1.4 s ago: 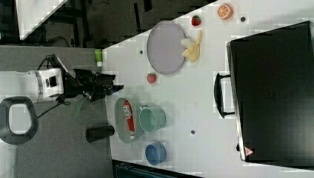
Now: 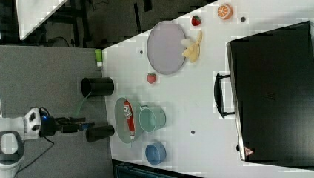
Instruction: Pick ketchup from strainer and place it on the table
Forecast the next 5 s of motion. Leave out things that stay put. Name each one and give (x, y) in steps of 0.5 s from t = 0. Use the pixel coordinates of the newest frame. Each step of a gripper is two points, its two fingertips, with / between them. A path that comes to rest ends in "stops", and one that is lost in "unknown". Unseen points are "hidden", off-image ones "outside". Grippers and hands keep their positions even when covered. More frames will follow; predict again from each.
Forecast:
red ketchup bottle: (130, 117) (130, 117) (130, 117) (130, 117) (127, 117) (123, 116) (120, 116) (120, 106) (123, 94) (133, 88) (159, 94)
black robot gripper: (94, 125)/(85, 119) (101, 127)/(92, 125) (116, 123)/(108, 125) (131, 124)/(126, 126) (131, 123)/(128, 125) (128, 122)/(127, 123) (124, 120)/(125, 121) (125, 110)/(126, 111) (127, 99)/(129, 99) (138, 93)/(139, 93) (162, 98)/(164, 99)

